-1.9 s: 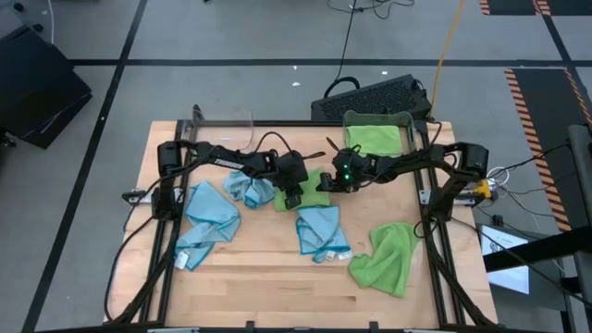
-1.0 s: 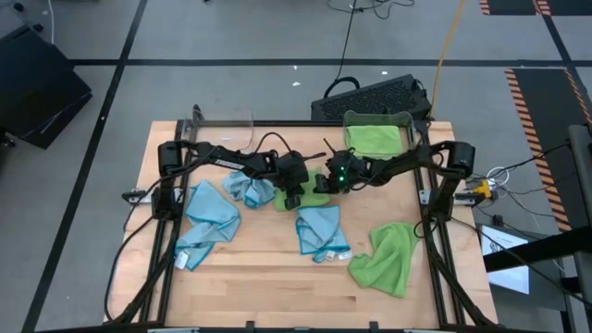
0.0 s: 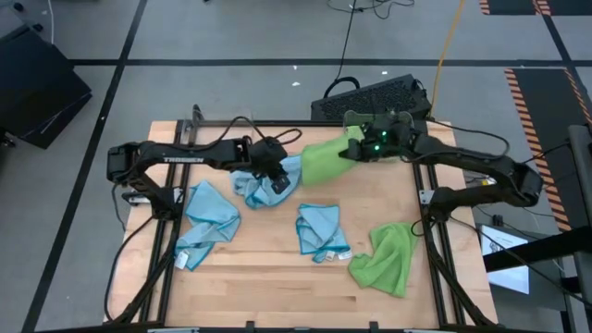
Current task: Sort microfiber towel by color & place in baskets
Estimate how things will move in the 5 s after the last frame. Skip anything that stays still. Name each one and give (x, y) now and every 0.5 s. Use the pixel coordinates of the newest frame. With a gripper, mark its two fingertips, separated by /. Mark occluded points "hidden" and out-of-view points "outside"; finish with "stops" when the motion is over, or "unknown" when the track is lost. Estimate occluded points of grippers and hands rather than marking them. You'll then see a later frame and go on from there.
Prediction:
folded green towel: (329, 158) (335, 146) (340, 133) (358, 124) (369, 124) (371, 125) (371, 127) (371, 128) (372, 134) (374, 137) (375, 139)
robot's left gripper: (282, 167)/(287, 174) (280, 168)/(285, 176) (268, 176)/(271, 180) (254, 181)/(256, 183) (254, 179)/(256, 181) (256, 180)/(258, 182) (255, 176)/(258, 178) stops
robot's right gripper: (339, 154)/(339, 154) (343, 137)/(343, 137) (346, 126)/(346, 126) (366, 114)/(366, 114) (373, 109)/(373, 109) (369, 112)/(369, 112) (371, 121)/(371, 121) (366, 118)/(366, 118) (368, 126)/(368, 126) (382, 132)/(383, 132) (389, 135)/(394, 132)

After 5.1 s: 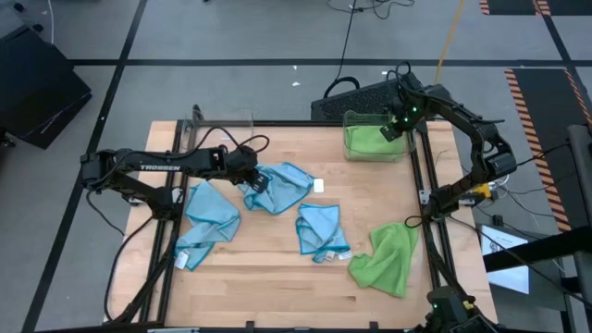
robot's left gripper: (258, 174)/(260, 176) (259, 177)/(261, 179) (260, 181)/(263, 183) (260, 182)/(263, 183) (261, 181)/(263, 183) (262, 182)/(264, 184) (263, 193)/(265, 196) (259, 213)/(261, 215) (269, 231)/(271, 233) (280, 226)/(282, 228) (319, 221)/(321, 224)
robot's right gripper: (390, 135)/(397, 132) (388, 129)/(396, 126) (394, 135)/(394, 135) (398, 141)/(398, 141) (394, 132)/(395, 132) (397, 163)/(397, 163) (390, 193)/(391, 193) (391, 222)/(393, 220) (399, 252)/(399, 243) (397, 256)/(396, 251) (392, 263)/(392, 263)

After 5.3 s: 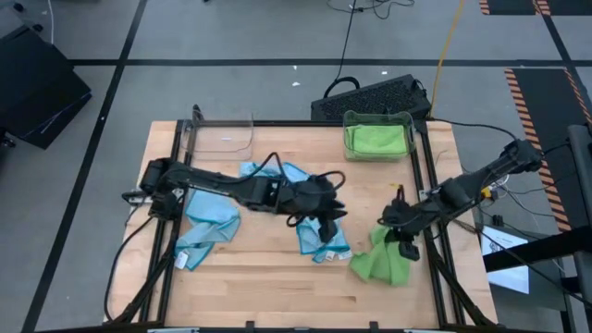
unfolded green towel: (384, 258) (384, 226) (367, 183) (371, 191) (372, 176) (385, 164) (388, 160) (378, 159) stops
robot's left gripper: (345, 206)/(348, 213) (356, 187)/(362, 203) (360, 181)/(367, 195) (352, 141)/(364, 163) (356, 145)/(362, 162) (358, 153)/(360, 158) (353, 165)/(358, 176) (345, 179)/(354, 193) (354, 172)/(362, 185) (350, 178)/(361, 193) (348, 174)/(358, 187)
robot's right gripper: (385, 241)/(385, 241) (390, 197)/(390, 197) (393, 160)/(393, 160) (394, 147)/(394, 147) (393, 147)/(393, 147) (412, 129)/(412, 129) (417, 116)/(417, 116) (404, 121)/(404, 121) (401, 122)/(401, 122) stops

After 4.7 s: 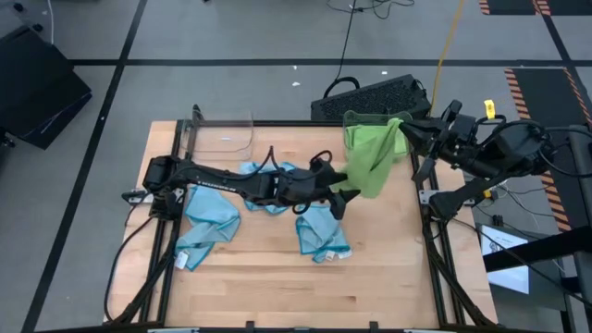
unfolded green towel: (371, 165) (375, 162) (374, 162) (375, 162) (342, 192) (339, 214) (339, 213) (339, 212) (338, 213) (337, 217) (336, 219)
robot's left gripper: (351, 177)/(361, 192) (352, 172)/(361, 184) (359, 158)/(365, 169) (353, 163)/(353, 163) (341, 179)/(341, 179) (330, 197)/(330, 198) (338, 152)/(338, 153) (334, 176)/(334, 176) (324, 237)/(325, 238) (319, 243)/(321, 247) (317, 238)/(323, 248)
robot's right gripper: (398, 122)/(398, 122) (398, 123)/(398, 123) (398, 124)/(398, 124) (408, 126)/(408, 126) (380, 175)/(380, 175) (369, 207)/(369, 207) (376, 158)/(376, 158) (379, 174)/(379, 174) (372, 236)/(372, 236) (373, 243)/(373, 243) (370, 238)/(370, 238)

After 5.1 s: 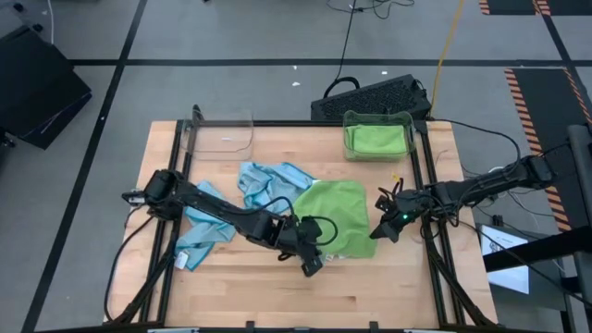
unfolded green towel: (336, 219) (334, 222) (333, 225) (331, 228) (331, 228) (331, 229) (330, 234) (329, 237) stops
robot's left gripper: (316, 242)/(322, 253) (314, 249)/(320, 260) (299, 274)/(303, 286) (311, 267)/(311, 283) (319, 276)/(318, 289) (318, 267)/(318, 279) (303, 299)/(304, 310) (309, 297)/(309, 310) (304, 310)/(303, 320) (317, 284)/(317, 297) (315, 296)/(313, 305)
robot's right gripper: (370, 238)/(370, 238) (367, 242)/(367, 242) (377, 263)/(377, 263) stops

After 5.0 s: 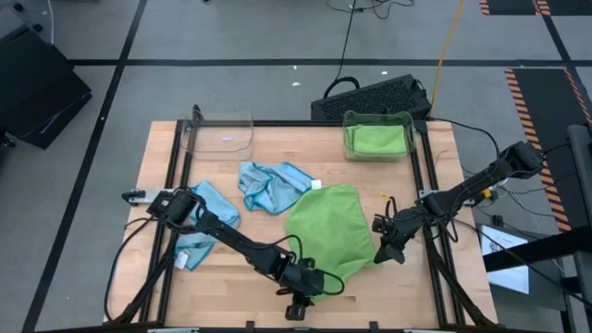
robot's left gripper: (315, 296)/(313, 305) (315, 295)/(314, 301) (313, 300)/(312, 302) (314, 288)/(314, 288) (304, 258)/(304, 258) (301, 230)/(301, 230) (290, 209)/(290, 209) (299, 210)/(299, 210) (307, 249)/(307, 249) (293, 204)/(293, 204) (286, 203)/(286, 203)
robot's right gripper: (374, 263)/(374, 263) (375, 264)/(375, 263) (375, 264)/(375, 263) (376, 265)/(376, 265) (376, 245)/(376, 245) (382, 239)/(382, 239) (386, 211)/(386, 211) (387, 206)/(387, 206) (410, 255)/(410, 255) (386, 198)/(386, 198) (371, 181)/(371, 181)

